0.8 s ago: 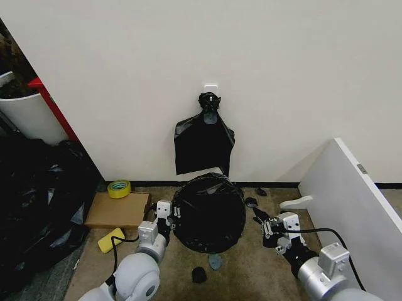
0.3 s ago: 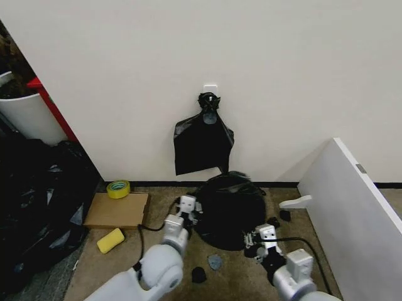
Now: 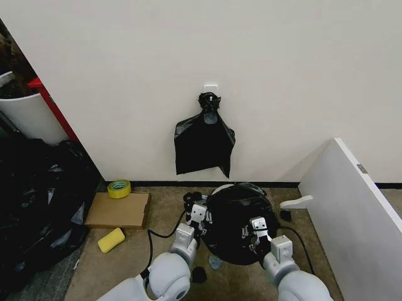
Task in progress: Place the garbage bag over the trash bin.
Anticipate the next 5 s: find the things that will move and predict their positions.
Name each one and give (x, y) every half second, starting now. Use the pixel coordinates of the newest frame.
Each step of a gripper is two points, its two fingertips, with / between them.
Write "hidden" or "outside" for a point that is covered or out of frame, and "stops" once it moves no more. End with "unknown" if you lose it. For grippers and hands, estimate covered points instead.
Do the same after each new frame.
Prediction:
black garbage bag: (239, 224) (237, 226) (240, 235) (243, 236) (247, 240) (253, 244) (252, 243) (248, 240) (233, 231) (218, 222) (206, 218)
white trash bin: (236, 221) (234, 223) (237, 232) (240, 233) (245, 237) (250, 241) (250, 239) (245, 237) (231, 230) (217, 223) (206, 222)
robot's left gripper: (209, 202)/(210, 202) (206, 203)/(206, 203) (210, 212)/(210, 212) (212, 214)/(212, 214) (216, 216)/(216, 216) (220, 218)/(220, 218) (221, 216)/(221, 216) (219, 218)/(219, 218) (216, 217)/(216, 217) (200, 207)/(200, 207) (173, 219)/(173, 219)
robot's right gripper: (239, 218)/(239, 218) (229, 221)/(229, 221) (224, 211)/(224, 211) (223, 218)/(223, 218) (225, 217)/(225, 217) (231, 224)/(231, 224) (228, 223)/(228, 223) (228, 222)/(228, 222) (225, 222)/(223, 223) (240, 211)/(224, 219) (253, 187)/(227, 196)

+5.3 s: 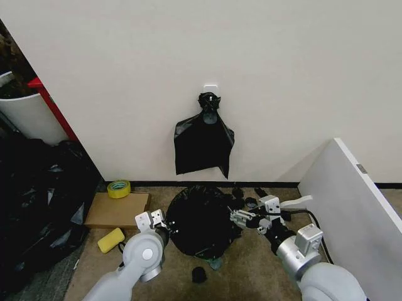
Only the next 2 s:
robot's left gripper: (173, 224)/(173, 224) (168, 227)/(178, 222) (160, 219)/(182, 214) (145, 199)/(172, 202) (130, 201)/(163, 205)
robot's right gripper: (253, 189)/(227, 198) (254, 190)/(228, 198) (256, 189)/(231, 196) (301, 184)/(271, 184) (308, 197)/(274, 199)

